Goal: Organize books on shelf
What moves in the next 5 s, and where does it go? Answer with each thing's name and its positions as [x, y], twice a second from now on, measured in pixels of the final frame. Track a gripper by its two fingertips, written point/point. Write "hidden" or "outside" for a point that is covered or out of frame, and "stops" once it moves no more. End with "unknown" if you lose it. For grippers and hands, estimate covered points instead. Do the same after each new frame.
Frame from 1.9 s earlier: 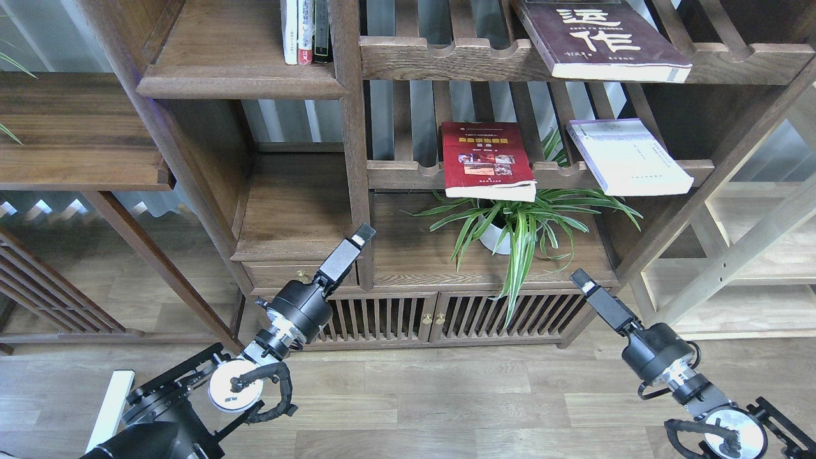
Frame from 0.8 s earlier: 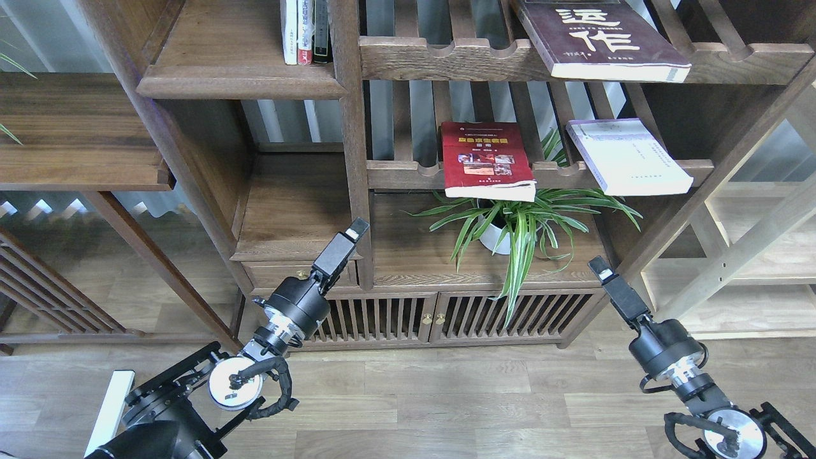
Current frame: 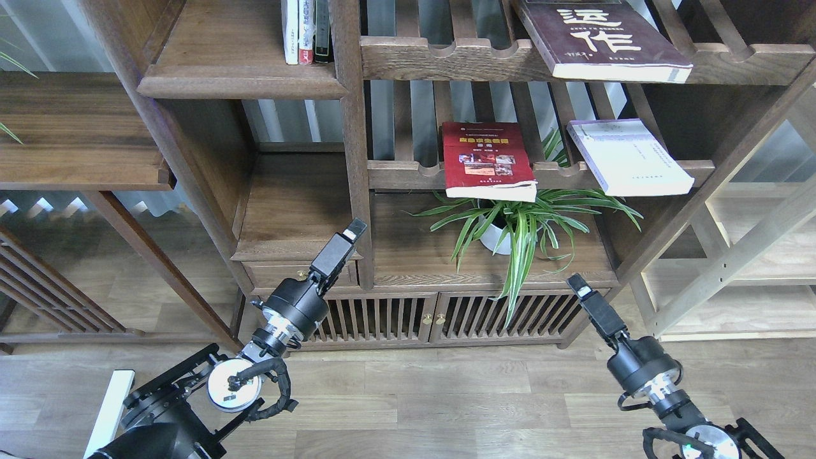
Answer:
robot's left gripper: [339, 218]/[384, 253] [336, 223]/[380, 257] [332, 229]/[376, 263] [321, 243]/[365, 276] [298, 246]/[343, 278] [249, 245]/[298, 276] [226, 251]/[278, 282] [207, 260]/[262, 291] [191, 274]/[248, 303] [178, 280]/[238, 311] [165, 306]/[224, 337]
robot's right gripper: [607, 273]/[561, 303] [600, 269]/[554, 298] [605, 254]/[557, 282] [589, 242]/[539, 267] [617, 207]/[564, 225] [632, 204]/[579, 220] [651, 190]/[596, 201] [651, 195]/[597, 206] [657, 175]/[602, 186] [661, 189]/[608, 199] [667, 183]/[614, 194]

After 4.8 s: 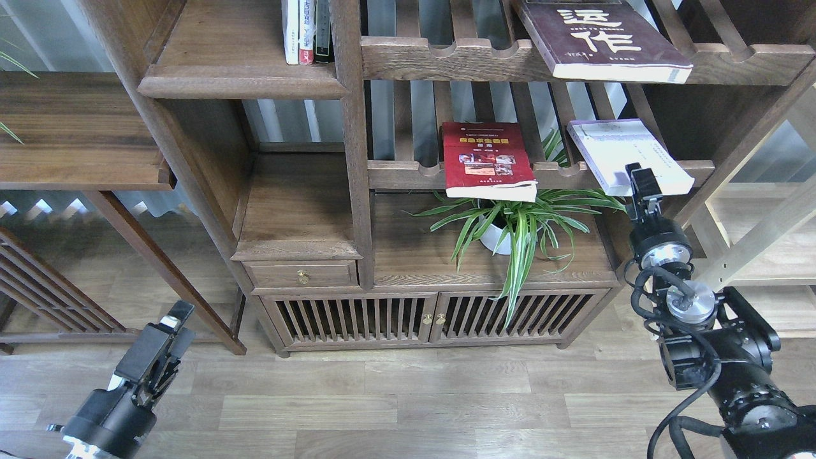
pale lavender book: [629, 157] [629, 157] [629, 157] [623, 154] [609, 150] [625, 170] [656, 229] [608, 299] [503, 334] [418, 361] [370, 381]
robot's left gripper: [168, 298]/[228, 329] [163, 308]/[223, 340] [161, 308]/[220, 340] [160, 309]/[219, 341] [157, 309]/[215, 341] [146, 326]/[200, 356] [169, 336]/[218, 368] [217, 351]/[259, 388] [254, 367]/[294, 407] [280, 389]/[322, 428] [292, 398]/[333, 438]
robot's right gripper: [660, 187]/[608, 198] [677, 181]/[623, 191] [657, 183]/[624, 190] [654, 178]/[637, 182] [627, 165]/[619, 167] [648, 191]/[645, 192] [682, 263]/[679, 263] [651, 315]/[649, 316] [530, 348]/[528, 349] [453, 368]/[452, 370] [406, 396]/[404, 398]

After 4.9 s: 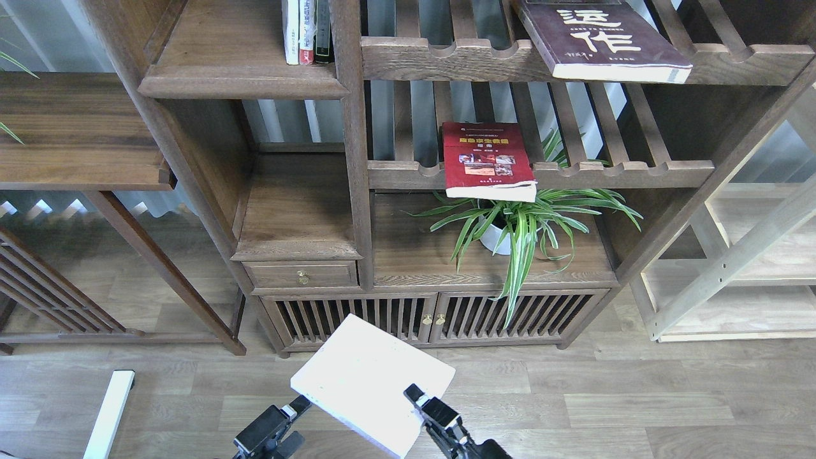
pale lavender book: [372, 385] [359, 361] [345, 337] [338, 307] [338, 293] [335, 289] [334, 288] [335, 288] [335, 287] [330, 286] [300, 286]
robot's left gripper: [291, 399]/[332, 440] [281, 379]/[322, 416] [269, 333]/[309, 365] [272, 310]/[311, 341] [289, 296]/[328, 327] [310, 289]/[343, 315] [326, 292]/[342, 305] [328, 290]/[335, 295] [331, 289]/[335, 292] [328, 287]/[331, 290] [299, 284]/[303, 287]
robot's right gripper: [412, 392]/[410, 393] [396, 389]/[395, 391] [384, 331]/[382, 333] [381, 311]/[380, 313] [381, 297]/[379, 298] [377, 295]/[376, 296] [377, 293]/[375, 295] [377, 293]/[375, 295] [379, 291]/[372, 298] [392, 286]/[365, 313] [431, 298]/[391, 334]

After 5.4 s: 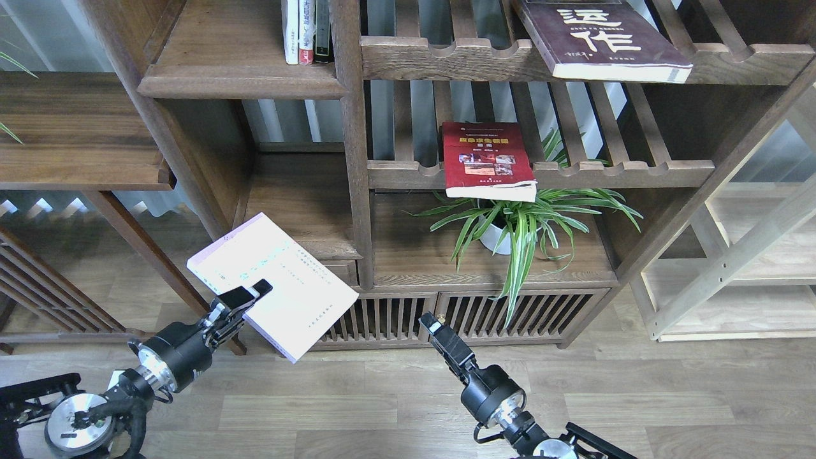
pale lavender book: [273, 287] [233, 244] [238, 242] [254, 235] [218, 207] [165, 152] [135, 64] [115, 20] [135, 18] [129, 23] [137, 28]
robot's left gripper: [271, 289]/[272, 291] [239, 247]/[241, 249] [243, 278]/[244, 279] [258, 245]/[260, 247] [222, 217]/[224, 220] [170, 167]/[172, 170] [142, 75]/[144, 77] [92, 8]/[94, 10] outside [110, 7]/[113, 11] [114, 24]/[117, 28]
robot's right gripper: [452, 312]/[412, 345] [461, 310]/[422, 342] [470, 315]/[431, 346] [476, 309]/[438, 340] [481, 302]/[444, 333] [481, 304]/[444, 335] [481, 304]/[444, 335] [480, 301]/[443, 332] [479, 298]/[441, 329] [478, 290]/[440, 322] [477, 290]/[440, 322]

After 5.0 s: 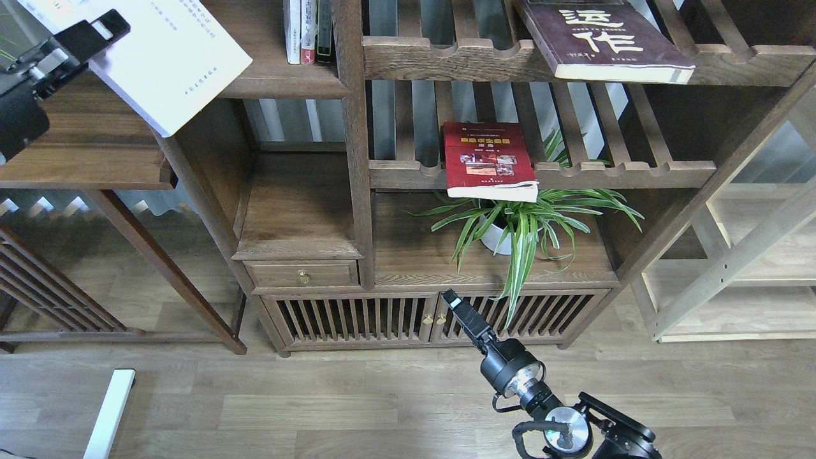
pale lavender book: [138, 28] [169, 26] [187, 6] [202, 0] [204, 0] [206, 0] [208, 0] [210, 0] [239, 1] [248, 4] [251, 8]
robot's left gripper: [118, 25]/[121, 29] [153, 13]/[157, 17] [173, 5]/[175, 8] outside outside outside outside outside outside outside outside/[233, 16]
robot's right gripper: [477, 291]/[440, 322] [474, 288]/[436, 320] [472, 289]/[433, 320] [464, 292]/[425, 324] [466, 297]/[426, 328] [469, 302]/[428, 332] [476, 320]/[435, 349] [475, 325]/[434, 353] [474, 328]/[432, 357] [476, 336]/[433, 364] [476, 340]/[433, 368]

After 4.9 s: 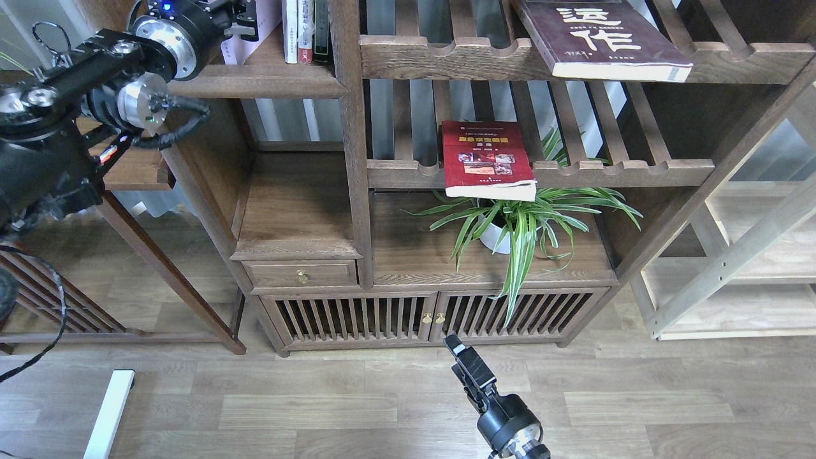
robot's left gripper: outside/[234, 10] outside/[266, 21] outside/[291, 20] outside/[230, 18] outside/[231, 43] outside/[287, 66] [215, 61]/[288, 122] [223, 117]/[294, 159] [226, 134]/[295, 171] [227, 147]/[293, 181] [227, 152]/[292, 186]
robot's right gripper: [476, 340]/[433, 367] [475, 342]/[433, 370] [476, 348]/[434, 377] [473, 350]/[431, 380] [467, 324]/[426, 355] [458, 296]/[417, 328] [452, 247]/[408, 280] [480, 185]/[431, 217] [565, 130]/[510, 157] [604, 91]/[541, 121] [577, 95]/[518, 132]

